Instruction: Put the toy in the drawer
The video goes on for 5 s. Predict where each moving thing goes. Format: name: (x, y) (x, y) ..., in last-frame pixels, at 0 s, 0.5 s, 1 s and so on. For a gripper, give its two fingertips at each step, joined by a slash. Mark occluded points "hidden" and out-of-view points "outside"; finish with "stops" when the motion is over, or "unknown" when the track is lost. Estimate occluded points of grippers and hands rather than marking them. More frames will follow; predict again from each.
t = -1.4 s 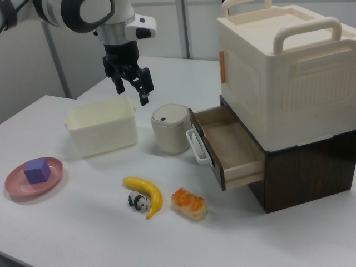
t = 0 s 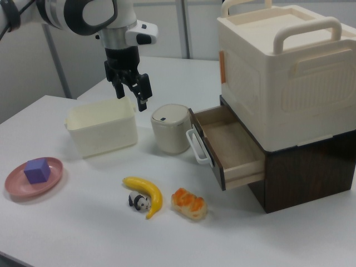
panda toy: (139, 201) (139, 201) (139, 201) (139, 201) (139, 201) (139, 201) (139, 202) (139, 204) (121, 217) (106, 226) (101, 228)
gripper: (143, 110)/(123, 98) (142, 112)/(122, 100) (141, 114)/(121, 102) (142, 136)/(121, 128) (155, 161)/(133, 158) (152, 178)/(131, 179) (147, 187)/(125, 192) (147, 197)/(129, 203) (143, 199)/(136, 202) (140, 202)/(139, 202) (141, 195)/(128, 199)

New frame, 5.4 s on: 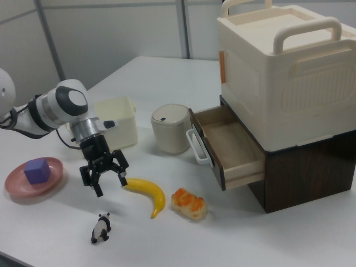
panda toy: (101, 228) (101, 228) (101, 228) (101, 228) (101, 228) (101, 228) (101, 228) (101, 228) (103, 223) (106, 215) (110, 175)
gripper: (126, 186)/(103, 196) (111, 194)/(88, 205) (118, 191)/(95, 202) (122, 191)/(100, 198) (100, 206)/(78, 216) (95, 215)/(72, 224) (100, 221)/(77, 229) (107, 228)/(84, 237) (109, 237)/(94, 242) (112, 233)/(102, 237) (120, 189)/(110, 190)

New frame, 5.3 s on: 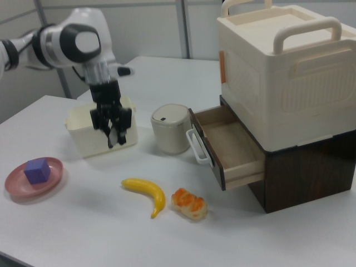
panda toy: (114, 134) (152, 116) (189, 99) (216, 111) (234, 124) (235, 137) (237, 150) (237, 158) stops
gripper: (124, 143)/(114, 143) (150, 104)/(141, 99) (200, 106)/(192, 101) (232, 117)/(224, 112) (248, 130)/(239, 125) (253, 133)/(234, 122) (224, 121)/(207, 108) (158, 104)/(140, 95) (138, 100)/(120, 93) (141, 95)/(119, 88) (148, 106)/(125, 98)

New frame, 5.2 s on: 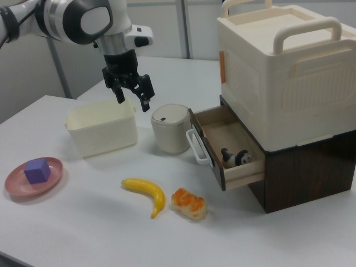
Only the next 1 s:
gripper: (147, 110)/(124, 103) (140, 109)/(116, 102) (139, 104)/(114, 97)

